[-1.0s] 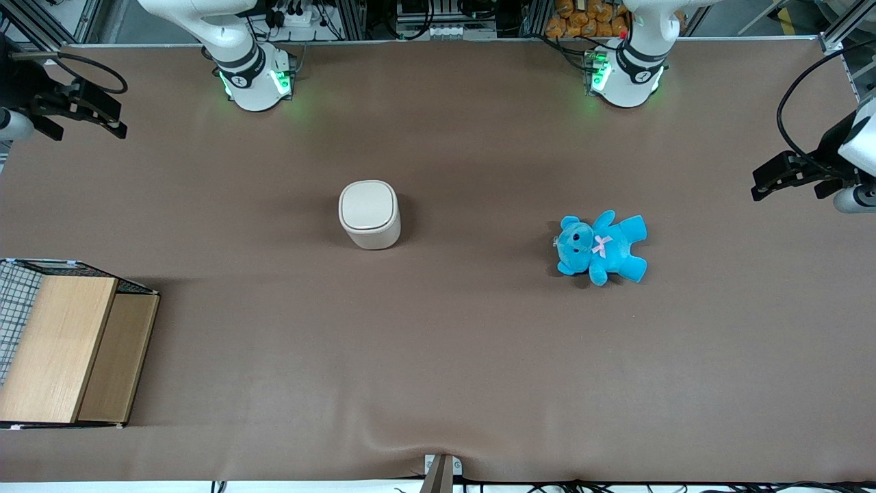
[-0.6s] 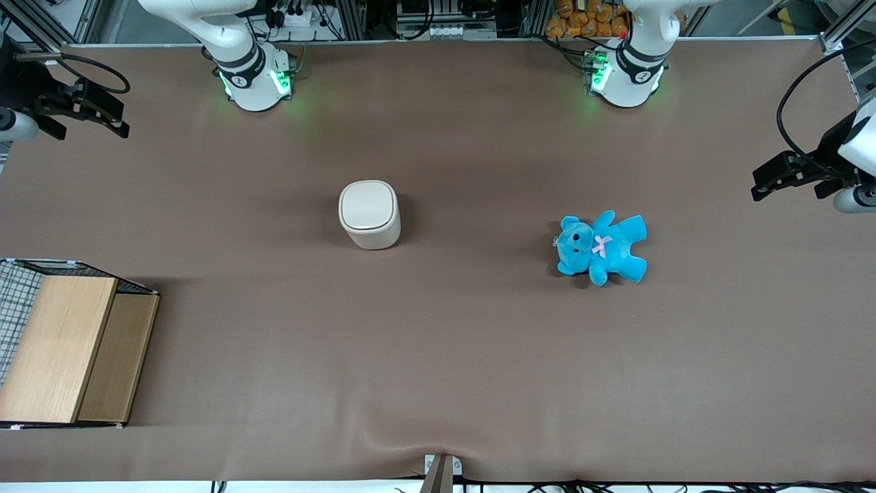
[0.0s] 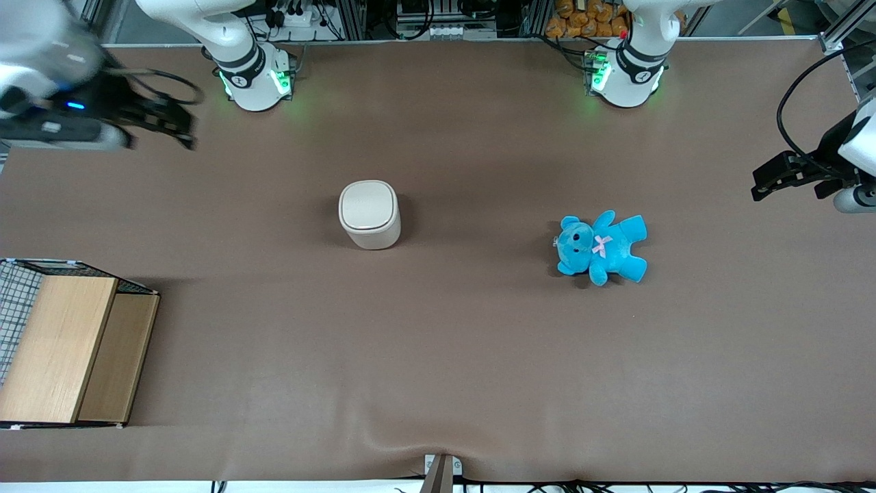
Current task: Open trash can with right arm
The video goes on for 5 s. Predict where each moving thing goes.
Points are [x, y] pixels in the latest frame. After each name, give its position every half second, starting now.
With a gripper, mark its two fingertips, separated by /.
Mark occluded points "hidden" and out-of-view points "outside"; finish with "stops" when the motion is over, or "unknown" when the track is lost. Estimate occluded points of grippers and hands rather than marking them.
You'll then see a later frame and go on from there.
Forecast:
gripper: [135, 144]/[191, 145] [268, 174]/[300, 177] [316, 195]/[318, 195] [339, 198]/[340, 198] [343, 204]/[344, 204] [345, 207]/[346, 207] [344, 208]/[347, 208] [317, 199]/[343, 201] [225, 180]/[274, 185] [113, 172]/[168, 172] [58, 163]/[114, 160]

